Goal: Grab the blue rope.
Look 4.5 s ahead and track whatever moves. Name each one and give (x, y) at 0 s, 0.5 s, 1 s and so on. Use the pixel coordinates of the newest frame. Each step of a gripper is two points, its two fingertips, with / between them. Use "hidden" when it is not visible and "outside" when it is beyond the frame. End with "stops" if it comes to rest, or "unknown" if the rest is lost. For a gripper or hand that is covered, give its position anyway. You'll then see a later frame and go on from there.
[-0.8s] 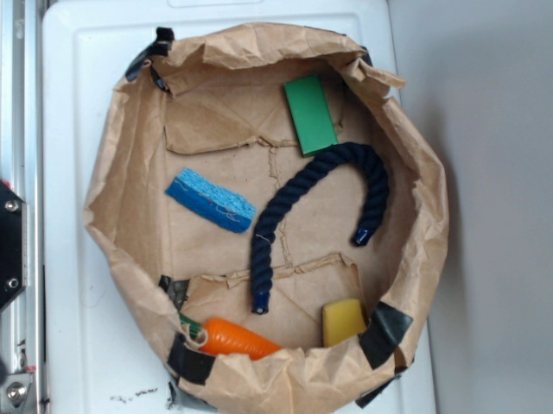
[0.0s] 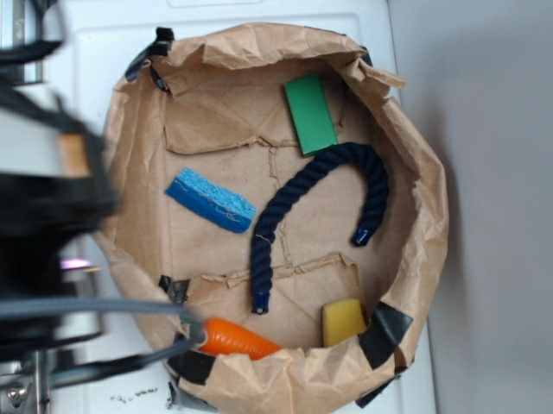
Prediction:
black robot gripper: (16, 274)/(59, 271) (185, 273)/(230, 268) (223, 263)/(267, 257) (241, 228)/(281, 220) (257, 207)/(292, 198) (261, 214)/(294, 203) (268, 209)/(300, 197) (274, 204)/(303, 191) (281, 199)/(300, 190) (296, 195)/(310, 187)

